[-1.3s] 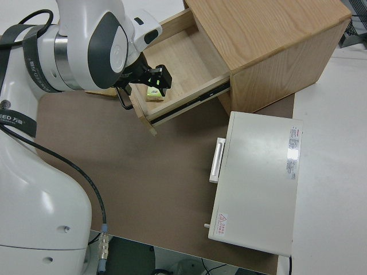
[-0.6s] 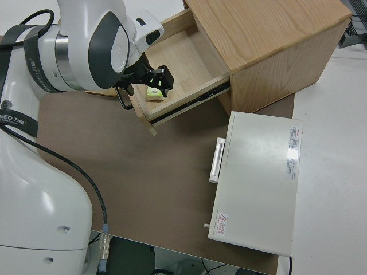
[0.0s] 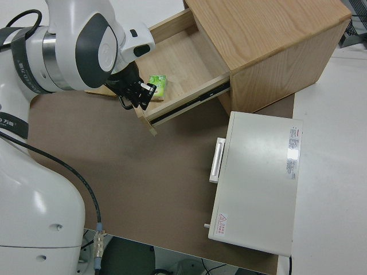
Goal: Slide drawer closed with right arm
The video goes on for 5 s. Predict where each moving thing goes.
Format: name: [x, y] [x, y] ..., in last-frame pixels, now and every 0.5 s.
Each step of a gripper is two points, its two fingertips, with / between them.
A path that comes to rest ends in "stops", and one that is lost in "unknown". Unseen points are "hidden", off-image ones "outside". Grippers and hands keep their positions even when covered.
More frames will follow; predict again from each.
wooden drawer with black handle: [169, 70] [169, 70] [169, 70] [169, 70] [169, 70] [169, 70] [172, 68] [183, 63] [200, 55] [216, 47] [233, 39]
small green tissue pack: [157, 88] [157, 88] [157, 88] [157, 88] [157, 88] [157, 88] [160, 87] [172, 81] [189, 72] [206, 63] [224, 54]
black robot gripper: [144, 109]/[136, 107] [116, 115]/[112, 113] [109, 119]/[106, 117] [107, 122]/[104, 121] [106, 125]/[104, 123] [115, 121]/[113, 120] [125, 117]/[123, 115] [137, 109]/[135, 108] [155, 101]/[153, 100] [174, 93]/[171, 92] [192, 85]/[190, 84]

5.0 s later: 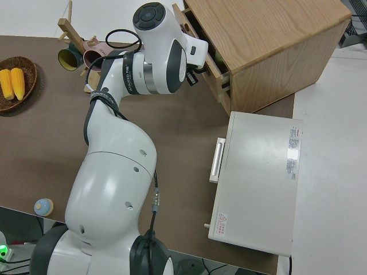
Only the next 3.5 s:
wooden drawer with black handle: [233, 39] [236, 38] [239, 36] [242, 35] stops
black robot gripper: [192, 85]/[190, 84] [193, 83]/[191, 81] [195, 81]/[193, 79] [195, 80]/[192, 78] [175, 93]/[164, 88] [167, 98]/[149, 93] [161, 102]/[136, 99] [155, 106]/[122, 104]

